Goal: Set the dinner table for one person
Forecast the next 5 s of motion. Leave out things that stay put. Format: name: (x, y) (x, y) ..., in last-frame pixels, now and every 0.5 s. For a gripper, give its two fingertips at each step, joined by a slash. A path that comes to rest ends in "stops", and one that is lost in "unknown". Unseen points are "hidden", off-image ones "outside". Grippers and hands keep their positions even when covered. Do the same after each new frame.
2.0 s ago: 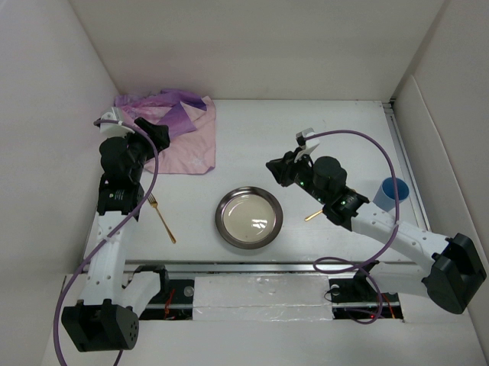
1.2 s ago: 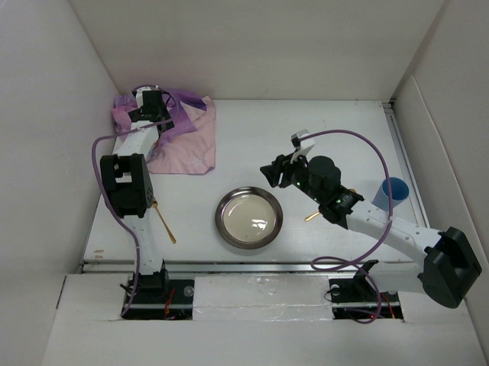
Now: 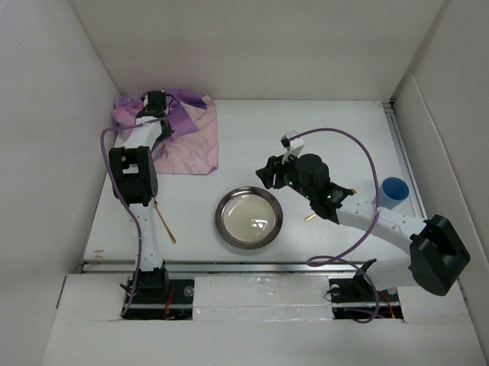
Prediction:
purple and pink cloth placemat: (171, 133) (210, 124) (225, 136) (225, 137) (225, 137) (226, 137) (227, 136) (229, 142) (230, 149) stops
robot's left gripper: (164, 137)/(166, 137) (246, 103)/(249, 102) (238, 140)/(251, 135) (153, 167)/(160, 152) (158, 186)/(160, 169) (159, 180)/(161, 165) (157, 167)/(157, 165) (152, 154)/(153, 153) (154, 171)/(157, 162) (148, 181)/(152, 169) (153, 185)/(157, 175)
robot's right gripper: (256, 170)/(266, 166) (270, 163)/(270, 163) (288, 158)/(297, 158) (274, 143)/(284, 144) (276, 121)/(287, 123) (278, 124)/(291, 126) (277, 124)/(277, 124) (302, 148)/(302, 148) (303, 173)/(317, 176) (300, 190)/(309, 193) (299, 192)/(308, 196)

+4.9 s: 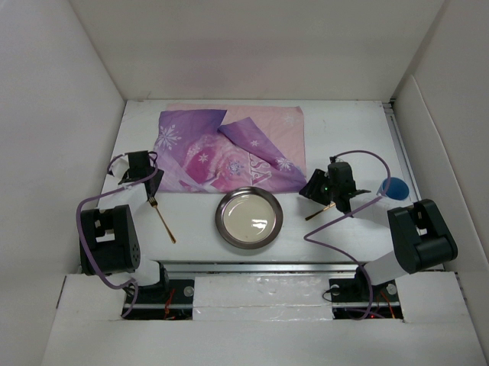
purple and pink cloth placemat: (230, 149) (230, 149) (231, 149) (232, 148) (234, 145) (239, 135) (242, 134) (244, 116) (249, 77) (247, 140) (247, 145)
robot's left gripper: (153, 185)/(157, 175) (151, 191)/(156, 177) (156, 194)/(160, 184) (164, 190)/(166, 184) (160, 176)/(161, 174) (127, 82)/(128, 80) (121, 67)/(123, 66) (155, 70)/(156, 68) (155, 76)/(156, 75) (179, 155)/(179, 154) (176, 162)/(176, 161)
robot's right gripper: (299, 192)/(308, 196) (297, 181)/(303, 185) (302, 179)/(303, 179) (305, 174)/(305, 174) (307, 169)/(307, 169) (346, 96)/(346, 96) (372, 80)/(372, 80) (335, 68)/(335, 68) (341, 74)/(341, 74) (322, 150)/(322, 150) (323, 171)/(324, 172)

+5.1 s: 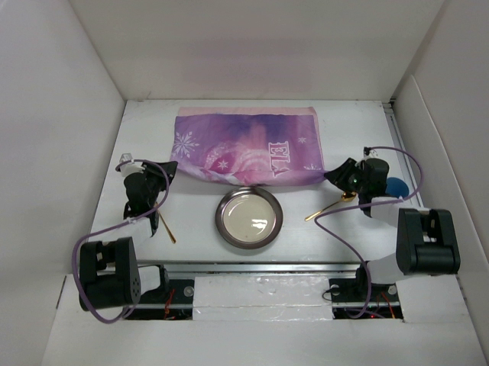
round metal plate: (249, 217) (249, 217) (249, 217) (249, 217) (249, 217) (249, 217) (249, 217) (248, 218) (242, 232) (233, 169) (237, 150)
robot's left gripper: (172, 165)/(174, 161) (159, 145)/(164, 137) (201, 146)/(205, 142) (207, 148)/(210, 144) (209, 146)/(212, 141) (205, 133)/(207, 131) (209, 152)/(214, 151) (194, 162)/(202, 161) (184, 161)/(195, 161) (179, 162)/(189, 162) (177, 162)/(188, 161)
robot's right gripper: (325, 173)/(329, 176) (331, 156)/(331, 156) (310, 156)/(312, 156) (314, 148)/(317, 149) (317, 144)/(321, 145) (310, 136)/(310, 136) (279, 215)/(288, 214) (270, 224)/(279, 225) (264, 225)/(264, 225) (257, 166)/(257, 166) (258, 149)/(258, 149)

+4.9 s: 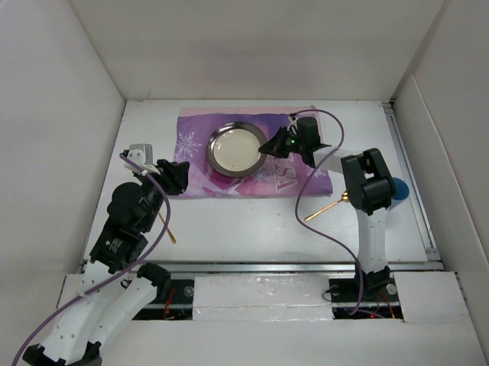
gold fork: (160, 217) (160, 217) (160, 217) (160, 217) (160, 217) (160, 217) (163, 206) (189, 151) (193, 155) stops
robot's left gripper: (178, 162)/(188, 161) (177, 162)/(188, 162) (172, 170)/(186, 166) (153, 192)/(162, 185) (158, 213)/(165, 207) (156, 213)/(159, 210) (156, 202)/(158, 200) (186, 135)/(188, 135) (193, 147)/(195, 147) (194, 151)/(196, 151) (190, 140)/(206, 139)
robot's right gripper: (259, 149)/(259, 149) (257, 150)/(258, 151) (256, 155)/(263, 160) (267, 150)/(276, 152) (284, 151)/(295, 151) (291, 154)/(301, 154) (294, 155)/(303, 155) (290, 160)/(299, 160) (288, 161)/(297, 161) (287, 162)/(296, 162) (291, 163)/(291, 163)

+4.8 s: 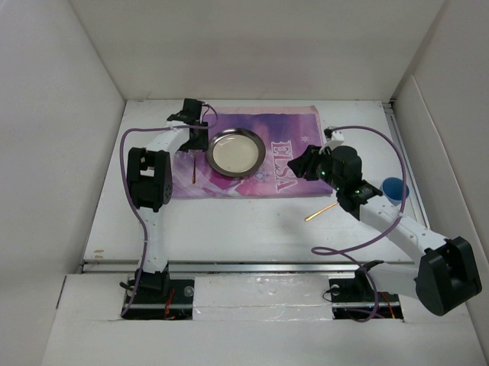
gold spoon: (333, 204) (333, 204) (333, 204) (333, 204) (333, 205) (331, 211) (325, 219) (295, 177) (283, 156) (278, 152) (278, 153)
robot's left gripper: (189, 150)/(203, 150) (193, 113)/(195, 112) (188, 174)/(196, 175) (193, 180)/(201, 183) (189, 182)/(197, 186) (185, 182)/(194, 185) (189, 181)/(197, 184) (191, 179)/(200, 182) stops
robot's right gripper: (288, 162)/(296, 162) (296, 168)/(296, 168) (325, 199)/(333, 203) (332, 196)/(339, 200) (332, 201)/(338, 204) (333, 205)/(333, 205) (328, 214)/(328, 214) (294, 168)/(294, 168) (282, 151)/(282, 151) (278, 148)/(278, 148) (277, 145)/(286, 146)

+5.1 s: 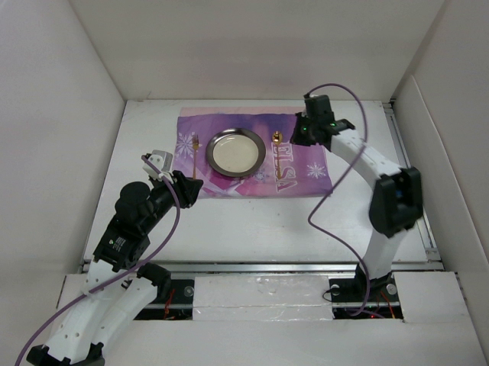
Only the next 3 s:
blue plastic cup: (390, 195) (390, 195) (375, 176) (334, 125) (311, 116) (308, 118) (308, 118)
robot's right gripper: (292, 141)/(293, 141) (384, 164)/(396, 175) (386, 180)/(386, 180) (333, 112)/(334, 113) (303, 109)/(303, 109) (300, 112)/(301, 112) (294, 109)/(308, 109)

